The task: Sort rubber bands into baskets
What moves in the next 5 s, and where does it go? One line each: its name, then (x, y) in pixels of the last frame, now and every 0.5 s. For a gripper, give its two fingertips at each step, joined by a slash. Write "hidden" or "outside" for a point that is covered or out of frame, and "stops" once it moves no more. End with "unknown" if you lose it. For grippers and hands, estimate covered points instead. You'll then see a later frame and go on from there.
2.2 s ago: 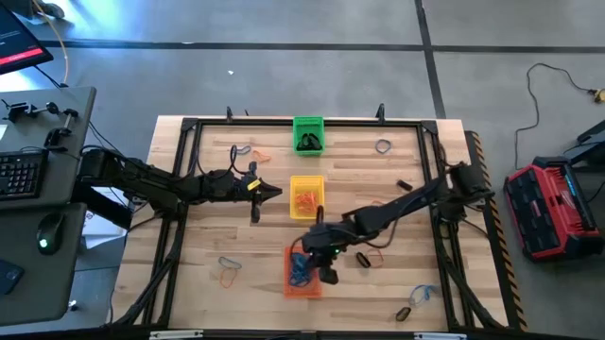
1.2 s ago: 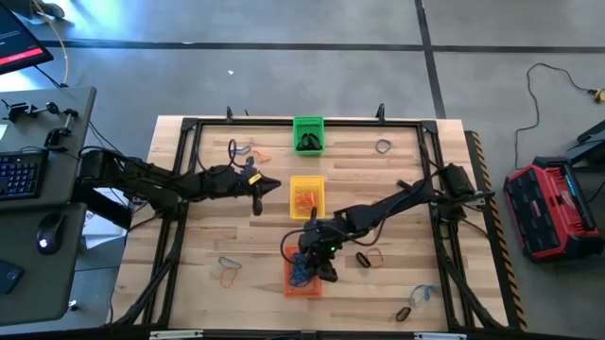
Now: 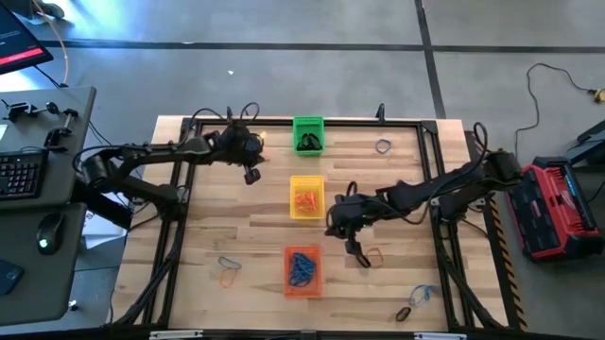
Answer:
orange rubber band: (261, 157) (261, 157) (261, 157) hidden hidden (308, 201) hidden hidden hidden hidden (306, 200)
robot's left gripper: (264, 160)/(264, 160) (266, 156)/(267, 158) (265, 154)/(266, 159) (267, 160)/(267, 160) (289, 173)/(289, 173) (309, 191)/(309, 191) (313, 196)/(313, 196) (310, 195)/(310, 196) (316, 193)/(315, 201) (314, 194)/(314, 204) (294, 193)/(294, 202)
robot's right gripper: (326, 235)/(326, 235) (326, 232)/(326, 232) (326, 232)/(326, 232) (327, 233)/(327, 233) (339, 229)/(339, 229) (343, 229)/(343, 229) (344, 229)/(344, 229) (344, 227)/(344, 227) (347, 220)/(348, 217) (372, 197)/(378, 190) (392, 185)/(398, 179)

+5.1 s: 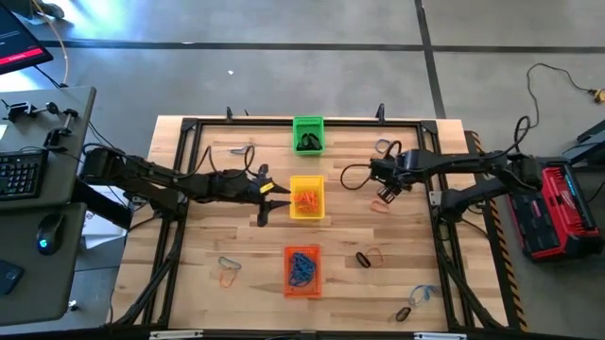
robot's right gripper: (394, 184)/(401, 178) (401, 189)/(408, 184) (401, 189)/(408, 185) (401, 190)/(404, 189) (358, 167)/(358, 167) (319, 149)/(319, 149) (309, 148)/(309, 148) (304, 146)/(304, 146) (307, 141)/(307, 141) (307, 144)/(311, 140) (306, 134)/(306, 134)

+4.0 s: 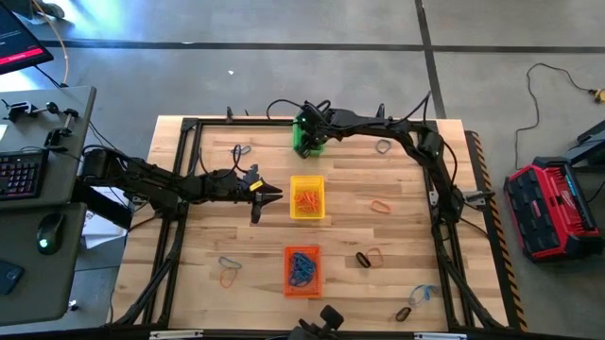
robot's left gripper: (282, 192)/(283, 196) (282, 193)/(283, 197) (282, 193)/(282, 197) (278, 180)/(279, 182) (262, 168)/(262, 168) (246, 146)/(248, 150) (242, 148)/(246, 155) (243, 148)/(244, 149) (258, 159)/(258, 159) (279, 203)/(279, 203) (296, 246)/(296, 246)
robot's right gripper: (307, 141)/(307, 141) (307, 144)/(311, 140) (306, 134)/(306, 134) (334, 144)/(334, 144) (348, 162)/(348, 162) (345, 166)/(345, 166) (344, 167)/(344, 167) stops

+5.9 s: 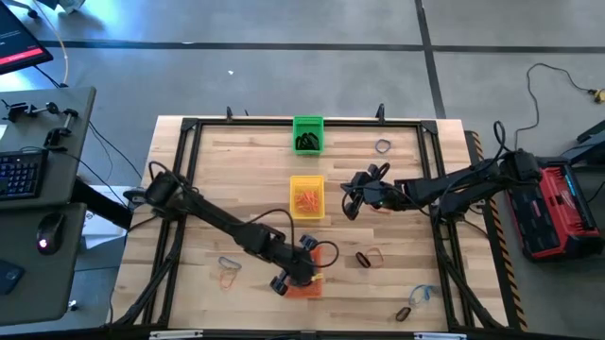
robot's left gripper: (310, 273)/(310, 273) (306, 265)/(303, 270) (313, 259)/(309, 267) (307, 248)/(304, 257) (290, 238)/(287, 247) (288, 237)/(286, 246) (288, 237)/(286, 246) (288, 238)/(286, 247) (288, 237)/(286, 246) (288, 227)/(287, 232) (287, 218)/(287, 221)
robot's right gripper: (340, 186)/(340, 186) (342, 196)/(342, 196) (348, 218)/(348, 218) (355, 233)/(355, 233) (372, 268)/(372, 268) (407, 311)/(407, 299) (421, 305)/(420, 295) (418, 305)/(416, 298) (413, 294)/(413, 294) (373, 273)/(373, 273) (319, 263)/(319, 263)

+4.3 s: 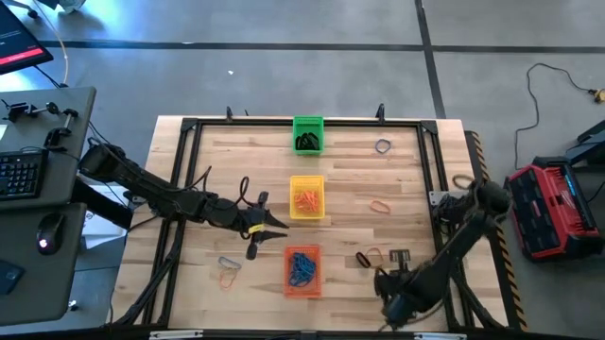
robot's left gripper: (289, 229)/(288, 236) (287, 222)/(287, 225) (287, 217)/(287, 220) (287, 216)/(287, 220) (287, 216)/(287, 220) (287, 216)/(287, 220) (287, 216)/(287, 220) (287, 216)/(287, 220) (287, 216)/(287, 220) (284, 214)/(284, 216) (283, 214)/(283, 214)
robot's right gripper: (395, 282)/(395, 282) (335, 267)/(335, 267) (311, 263)/(311, 263) (303, 263)/(303, 263) (302, 266)/(302, 257) (317, 254)/(317, 243) (354, 217)/(358, 207) (370, 207)/(375, 200) (364, 202)/(364, 202) (326, 200)/(326, 200) (305, 193)/(305, 193)

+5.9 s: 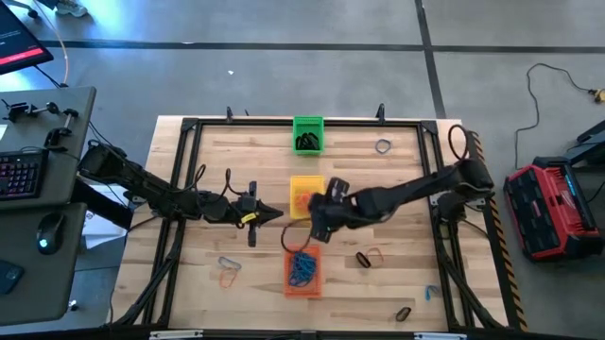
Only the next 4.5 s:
robot's right gripper: (315, 206)/(316, 204) (339, 253)/(339, 253) (369, 272)/(373, 266) (378, 268)/(381, 261) (376, 267)/(378, 260) (378, 259)/(378, 258) (338, 226)/(338, 226) (305, 202)/(305, 202) (304, 201)/(304, 201) (309, 211)/(310, 204)

